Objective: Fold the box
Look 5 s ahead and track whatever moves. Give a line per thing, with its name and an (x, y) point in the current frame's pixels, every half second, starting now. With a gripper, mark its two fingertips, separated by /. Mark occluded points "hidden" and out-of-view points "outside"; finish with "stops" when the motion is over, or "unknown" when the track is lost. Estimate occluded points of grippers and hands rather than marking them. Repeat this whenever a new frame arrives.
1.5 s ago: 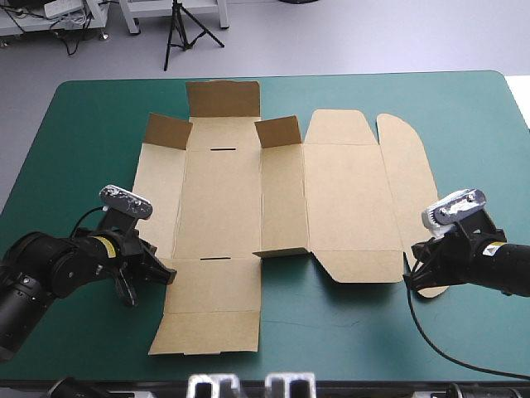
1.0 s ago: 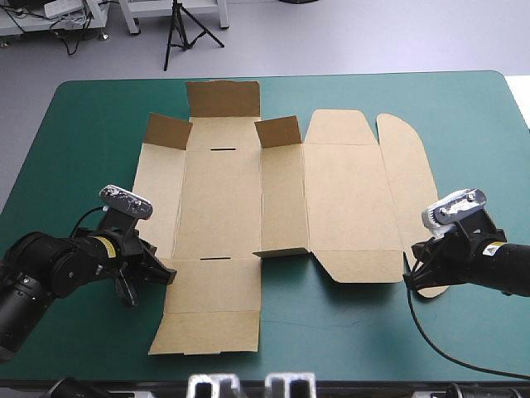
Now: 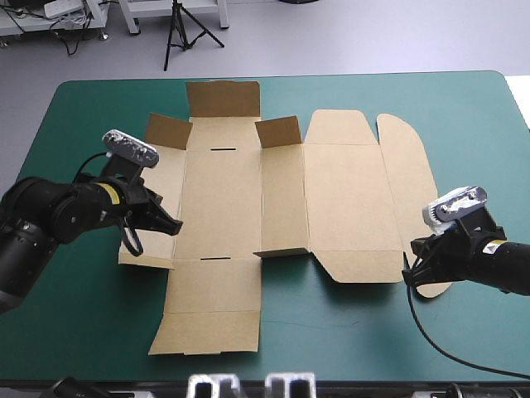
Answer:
brown cardboard box: (275, 212) (275, 212) (275, 212) (275, 212) (276, 212) (283, 215) (285, 195) (285, 201) (271, 232) (274, 237) (278, 242)
left gripper: (161, 199)/(147, 194) (148, 198)/(133, 199) (134, 197)/(119, 205) (144, 200)/(129, 208) (158, 205)/(150, 209) (173, 206)/(169, 208) (172, 169)/(168, 172) (198, 129)/(195, 129) (224, 122)/(222, 118) (239, 131)/(238, 126) (255, 139)/(254, 134)
right gripper: (414, 248)/(421, 240) (413, 247)/(420, 239) (412, 246)/(418, 238) (411, 244)/(418, 237) (409, 242)/(416, 235) (408, 241)/(415, 234) (408, 238)/(415, 230) (416, 211)/(422, 204) (425, 172)/(430, 164) (426, 144)/(430, 135) (427, 116)/(429, 107)

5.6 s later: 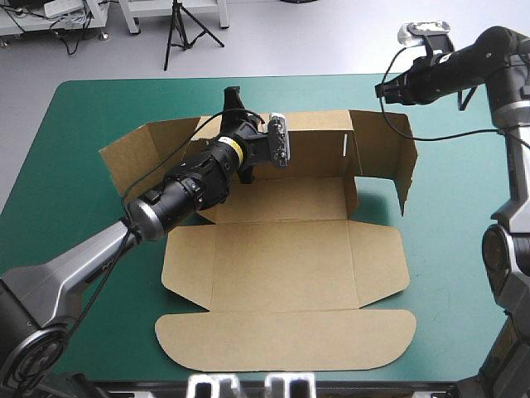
brown cardboard box: (277, 231) (275, 231) (273, 234) (272, 235) (272, 235) (272, 235) (276, 235) (281, 235) (286, 234) (309, 234) (320, 236)
left gripper: (254, 129)/(254, 124) (254, 129)/(254, 124) (257, 133)/(257, 128) (260, 136)/(260, 131) (262, 136)/(262, 132) (263, 137)/(263, 132) (266, 138)/(265, 133) (269, 139)/(269, 134) (273, 139)/(272, 134) (279, 163)/(268, 137) (260, 163)/(246, 137)
right gripper: (399, 100)/(401, 92) (375, 119)/(376, 112) (367, 149)/(369, 142) (364, 173)/(369, 171) (354, 185)/(367, 184) (341, 190)/(363, 185) (339, 185)/(361, 181) (344, 174)/(362, 172) (349, 163)/(363, 164) (355, 150)/(365, 151) (358, 146)/(368, 148)

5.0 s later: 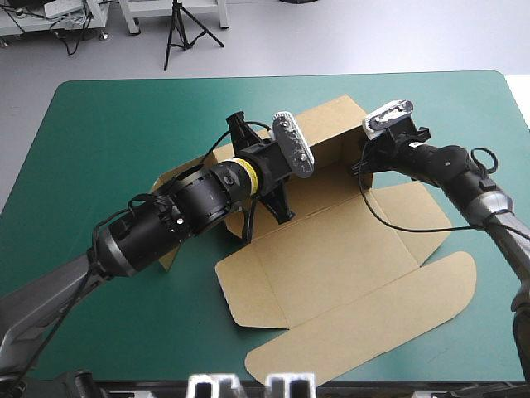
brown cardboard box: (319, 235) (331, 253) (341, 259) (336, 254) (331, 248) (330, 244) (337, 243) (348, 208) (350, 189) (336, 179) (342, 164)
left gripper: (270, 168)/(256, 140) (173, 113)/(155, 104) (110, 114)/(108, 104) (104, 118)/(102, 108) (100, 122)/(98, 111) (97, 126)/(95, 114) (96, 126)/(94, 115) (93, 125)/(89, 113) (122, 138)/(118, 127) (160, 124)/(159, 119) (199, 118)/(197, 114)
right gripper: (358, 145)/(368, 147) (365, 157)/(373, 157) (374, 155)/(385, 152) (366, 158)/(381, 153) (356, 161)/(377, 154) (355, 161)/(376, 154) (369, 157)/(380, 153) (401, 126)/(409, 124) (427, 108)/(436, 107) (418, 102)/(428, 101) (415, 94)/(425, 93)

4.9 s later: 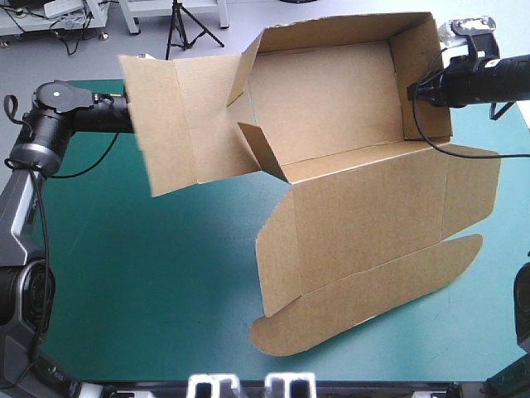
brown cardboard box: (341, 163) (347, 165) (331, 167) (333, 168) (308, 172) (284, 181) (299, 199) (309, 224) (308, 243) (301, 248) (297, 251)
left gripper: (195, 119)/(193, 114) (219, 115)/(218, 111) (231, 110)/(230, 115) (245, 117)/(240, 124) (232, 110)/(216, 120) (208, 106)/(193, 120) (222, 133)/(205, 141) (225, 153)/(212, 158) (220, 165)/(211, 167) (218, 168)/(210, 170) (225, 170)/(217, 171)
right gripper: (417, 94)/(426, 93) (405, 95)/(414, 94) (377, 94)/(387, 94) (372, 94)/(382, 93) (354, 96)/(363, 96) (336, 102)/(346, 102) (342, 114)/(352, 112) (350, 136)/(359, 133) (352, 156)/(361, 153) (349, 168)/(358, 166) (351, 176)/(360, 175)

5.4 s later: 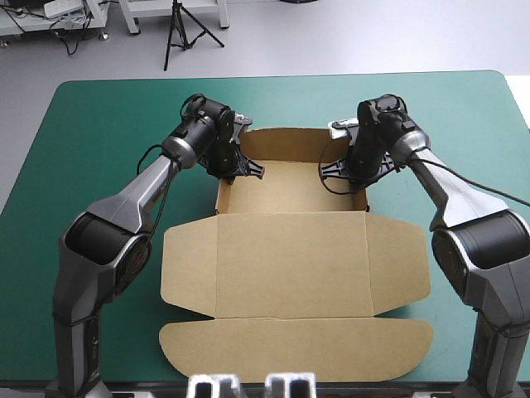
brown cardboard box: (295, 253) (294, 247) (293, 241) (291, 226) (291, 222) (293, 228) (332, 207) (393, 183) (443, 172) (453, 193) (448, 187)
left gripper: (230, 172)/(222, 172) (229, 162)/(213, 162) (229, 151)/(204, 151) (208, 127)/(182, 124) (147, 217)/(130, 212) (137, 251)/(122, 246) stops
right gripper: (352, 183)/(361, 182) (344, 172)/(363, 168) (337, 161)/(364, 154) (341, 157)/(366, 146) (343, 156)/(364, 148) (339, 166)/(351, 162) (375, 141)/(384, 139) (448, 123)/(457, 122) (512, 123)/(521, 123) (507, 127)/(528, 129) (513, 109)/(528, 115)

